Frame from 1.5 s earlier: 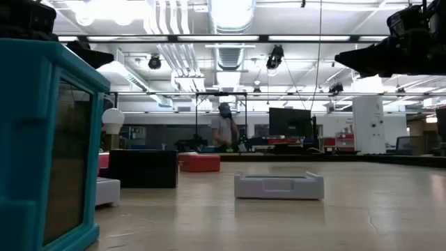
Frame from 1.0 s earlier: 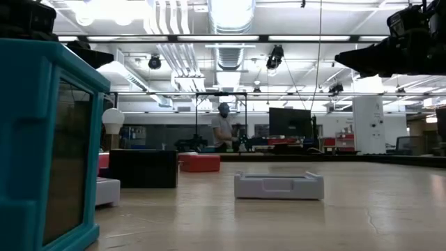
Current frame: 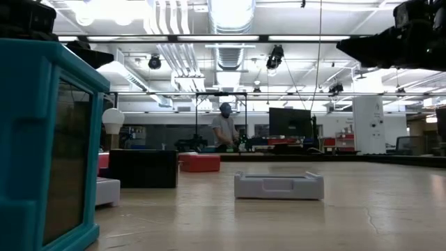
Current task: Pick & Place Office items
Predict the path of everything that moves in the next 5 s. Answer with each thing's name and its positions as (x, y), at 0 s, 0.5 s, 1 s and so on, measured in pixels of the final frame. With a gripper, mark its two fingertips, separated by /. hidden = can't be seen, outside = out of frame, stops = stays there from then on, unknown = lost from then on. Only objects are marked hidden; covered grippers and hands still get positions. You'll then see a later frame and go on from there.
robot's left gripper: (114, 58)/(96, 56) (114, 58)/(96, 56) (114, 58)/(96, 56) (114, 58)/(96, 56) (114, 58)/(96, 56) (114, 58)/(96, 56) (114, 58)/(96, 56) (114, 58)/(96, 56) (113, 50)/(96, 46) (119, 73)/(107, 69) (133, 77)/(123, 71)
robot's right gripper: (340, 44)/(336, 46) (336, 55)/(332, 58) (334, 62)/(329, 65) stops

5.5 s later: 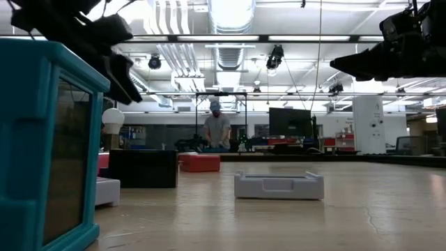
small white box: hidden hidden hidden hidden hidden (143, 130) (128, 116) hidden hidden hidden hidden
robot's left gripper: (142, 103)/(131, 106) (142, 143)/(127, 146) (140, 166)/(125, 169) (141, 165)/(129, 167) (141, 165)/(133, 166) (150, 146)/(144, 146) (134, 122)/(131, 116) (88, 122)/(86, 113) (39, 110)/(38, 100) outside outside

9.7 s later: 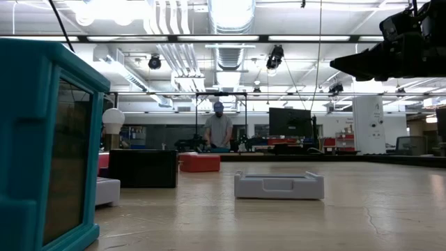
robot's left gripper: outside outside outside/(2, 74) outside/(3, 125) outside outside outside outside outside outside outside

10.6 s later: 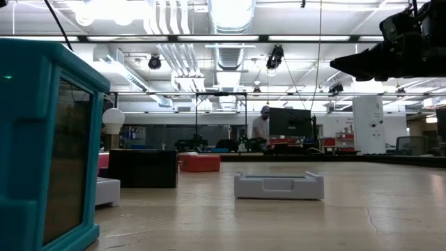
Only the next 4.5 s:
robot's left gripper: outside outside outside outside (34, 55)/(13, 27) (84, 60)/(87, 41) (101, 59)/(106, 46) (102, 57)/(104, 49) (98, 60)/(94, 51) (51, 84)/(43, 72)

